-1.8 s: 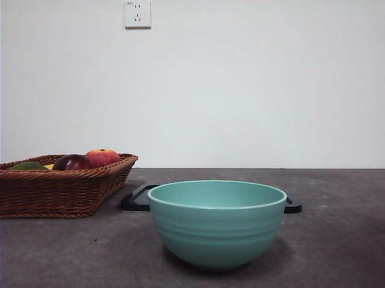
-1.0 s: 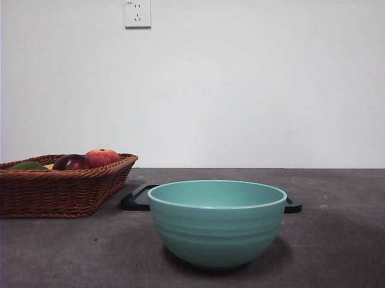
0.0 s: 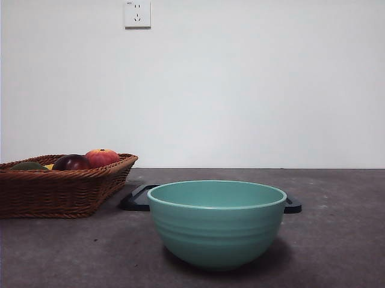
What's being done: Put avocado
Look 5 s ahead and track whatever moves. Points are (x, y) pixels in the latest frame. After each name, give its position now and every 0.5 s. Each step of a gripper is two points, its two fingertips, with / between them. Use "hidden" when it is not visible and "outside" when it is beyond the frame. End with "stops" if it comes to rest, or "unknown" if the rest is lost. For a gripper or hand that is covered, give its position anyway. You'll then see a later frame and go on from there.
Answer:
green avocado: (29, 179) (29, 179) (29, 179) (29, 179) (29, 179) (29, 179) (29, 179) (29, 179) (29, 179) (26, 164) (58, 75)
left gripper: outside outside outside outside outside (0, 76)/(44, 73) (0, 113)/(53, 110) (0, 166)/(63, 163) (6, 191)/(61, 189) (7, 173)/(53, 172) (37, 79)/(94, 84)

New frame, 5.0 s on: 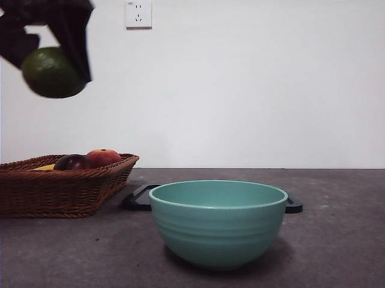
green avocado: (54, 73) (141, 127) (211, 180) (212, 213) (215, 220) (215, 220) (214, 220) (214, 220) (214, 220) (214, 220) (220, 214)
teal bowl: (217, 223) (217, 223) (217, 223) (217, 224) (218, 224) (218, 224) (218, 224) (218, 224) (218, 224) (218, 224) (227, 220)
left gripper: (33, 77)/(90, 82) (120, 132)/(180, 137) (189, 185)/(251, 190) (192, 209)/(260, 211) (184, 150)/(260, 132) (165, 76)/(235, 40) outside outside outside outside outside
right gripper: outside outside outside outside outside outside outside (354, 54)/(384, 93) (236, 120)/(300, 142) (248, 211)/(312, 211) (272, 218)/(280, 212)

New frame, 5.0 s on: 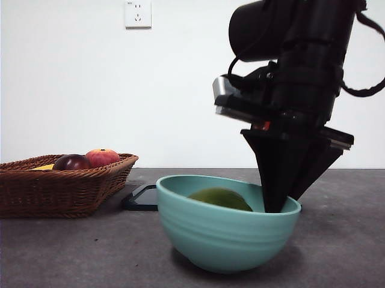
green avocado: (220, 216) (222, 164) (208, 163) (208, 175) (207, 177) stops
teal bowl: (227, 223) (217, 170) (204, 162) (205, 175) (204, 177) stops
right gripper: (273, 220)/(281, 215) (262, 157)/(268, 155) (236, 156)/(239, 156) (235, 170)/(239, 170) (259, 80)/(293, 81) (278, 5)/(337, 7) outside outside outside outside outside

